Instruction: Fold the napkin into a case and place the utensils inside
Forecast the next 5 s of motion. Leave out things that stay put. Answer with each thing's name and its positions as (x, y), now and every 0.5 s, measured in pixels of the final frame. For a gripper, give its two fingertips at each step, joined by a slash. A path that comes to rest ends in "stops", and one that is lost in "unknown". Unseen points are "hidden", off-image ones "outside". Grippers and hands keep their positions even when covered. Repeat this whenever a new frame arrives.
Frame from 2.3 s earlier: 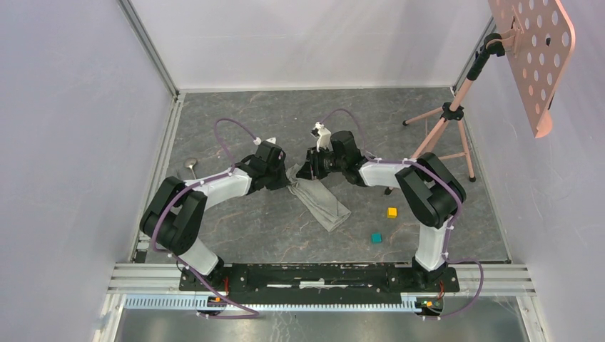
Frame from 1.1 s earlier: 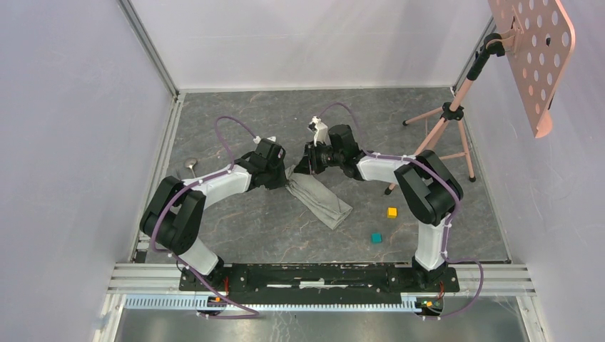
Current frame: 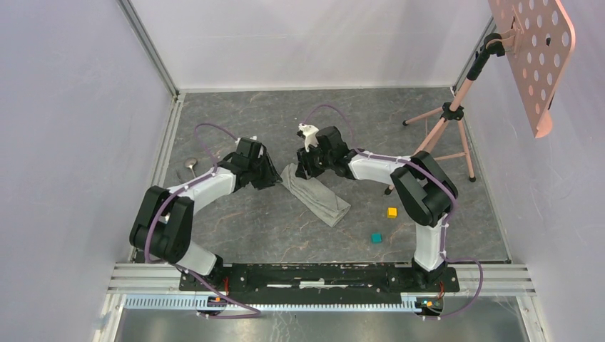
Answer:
robot's right gripper: (296, 175)/(301, 171) (292, 176)/(298, 172) (294, 174)/(294, 174) (291, 177)/(291, 177) (289, 177)/(291, 176) (287, 178)/(287, 178) (286, 182)/(292, 177) (295, 191)/(298, 189) (294, 189)/(299, 185) (301, 192)/(302, 191) (300, 196)/(301, 196)

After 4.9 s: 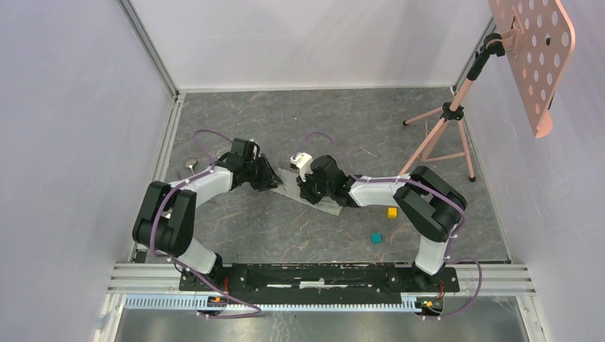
grey cloth napkin: (309, 192) (309, 192) (308, 192) (308, 192) (307, 193) (304, 198) (300, 203) (297, 207) (297, 206) (295, 204) (291, 196)
robot's left gripper: (277, 185)/(282, 182) (288, 172)/(290, 171) (285, 179)/(285, 179) (284, 179)/(285, 179) (265, 162)/(272, 157) (227, 154)/(238, 148) (235, 158)/(246, 153) (272, 180)/(278, 176) (278, 181)/(280, 179) (275, 177)/(281, 173) (261, 172)/(274, 165)
robot's right gripper: (300, 196)/(301, 196) (300, 196)/(301, 196) (298, 200)/(303, 194) (299, 203)/(304, 190) (301, 194)/(301, 194) (274, 217)/(274, 217) (286, 208)/(286, 208) (300, 182)/(307, 180) (318, 228)/(318, 227) (319, 225)/(322, 220) (303, 245)/(308, 237)

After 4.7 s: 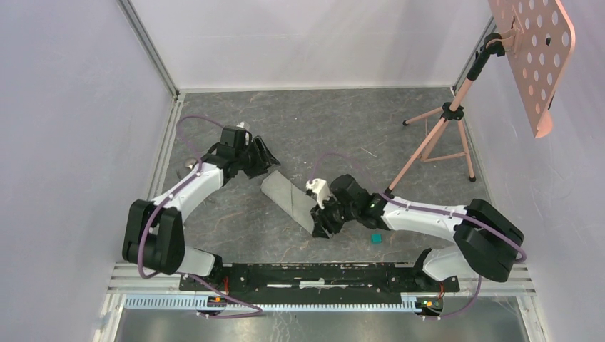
grey cloth napkin: (293, 203) (288, 190) (291, 161) (291, 155) stops
metal fork: (186, 191) (186, 191) (186, 191) hidden (186, 191) (186, 191) (186, 191) (186, 191) (191, 191) (218, 162) (258, 148)
robot's left gripper: (267, 170)/(279, 163) (259, 173)/(273, 165) (259, 174)/(274, 166) (282, 174)/(286, 171) (280, 178)/(284, 175) (236, 170)/(253, 158) (183, 198)/(191, 189) (183, 187)/(189, 180) (188, 185)/(189, 185) (201, 174)/(201, 174) (279, 152)/(279, 152)
robot's right gripper: (312, 235)/(317, 227) (304, 220)/(312, 213) (312, 142)/(324, 138) (291, 139)/(298, 137) (282, 131)/(288, 131) (286, 118)/(295, 113) (294, 131)/(302, 122) (294, 133)/(302, 124) (295, 136)/(304, 128) (297, 140)/(308, 131) (299, 156)/(309, 151)

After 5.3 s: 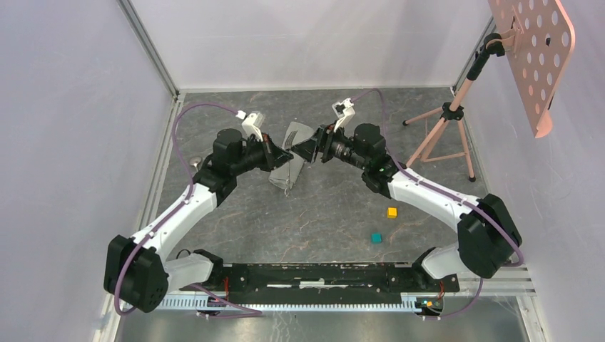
metal fork: (288, 163) (290, 163) (291, 162) (287, 158) (296, 130) (296, 131) (295, 136) (292, 142) (290, 145) (287, 149) (286, 151)
robot's left gripper: (292, 155)/(292, 155) (294, 156)/(294, 156) (295, 156)/(295, 156) (287, 153)/(295, 151) (272, 170)/(276, 166) (282, 189)/(285, 186) (285, 189)/(288, 187) stops
robot's right gripper: (292, 147)/(304, 142) (287, 142)/(298, 141) (284, 143)/(292, 142) (285, 134)/(291, 134) (298, 99)/(304, 100) (297, 102)/(303, 103) (295, 111)/(301, 112) (294, 117)/(300, 118) (291, 124)/(297, 126) (287, 132)/(293, 133) (285, 134)/(291, 135)

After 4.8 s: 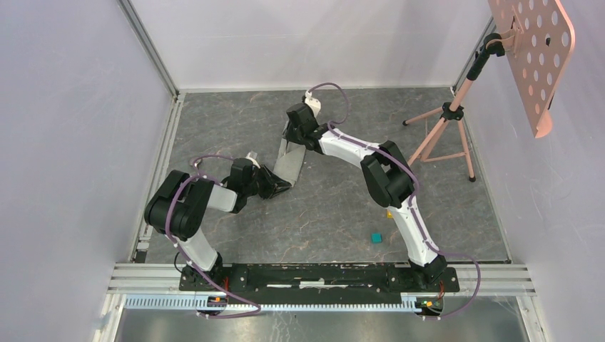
metal spoon: (200, 179) (200, 179) (200, 179) (200, 179) (200, 179) (204, 179) (254, 163) (302, 159) (303, 146) (305, 133) (304, 125)
robot's left gripper: (288, 186)/(290, 184) (288, 186)/(290, 184) (277, 191)/(284, 185) (211, 188)/(228, 173) (192, 184)/(203, 178) (203, 179)/(203, 179) (264, 152)/(264, 152) (305, 164)/(305, 164) (302, 166)/(304, 166) (285, 178)/(291, 174) (286, 190)/(291, 186)
robot's right gripper: (286, 133)/(291, 135) (285, 137)/(293, 139) (286, 134)/(302, 132) (299, 165)/(313, 154) (306, 154)/(320, 143) (306, 160)/(320, 149) (300, 159)/(311, 152) (300, 155)/(300, 151) (300, 153)/(300, 153) (310, 119)/(310, 119) (307, 116)/(307, 116)

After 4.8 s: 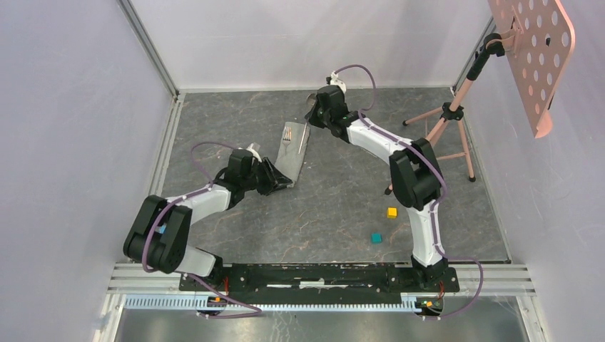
metal spoon: (305, 127) (303, 124) (302, 126) (300, 131) (297, 141) (296, 148) (295, 151) stops
robot's left gripper: (286, 185)/(291, 181) (287, 192)/(292, 188) (288, 191)/(293, 187) (291, 190)/(294, 187) (292, 190)/(294, 187) (292, 190)/(294, 187) (292, 190)/(294, 187) (290, 192)/(293, 189) (285, 191)/(288, 188) (278, 178)/(279, 177) (278, 180)/(279, 179)
robot's right gripper: (308, 116)/(308, 116) (306, 114)/(306, 114) (304, 114)/(304, 114) (303, 119)/(303, 119) (300, 131)/(300, 131) (300, 143)/(300, 143) (297, 149)/(297, 149) (295, 145)/(301, 146) (300, 152)/(315, 146) (284, 174)/(287, 173) (283, 186)/(287, 185)

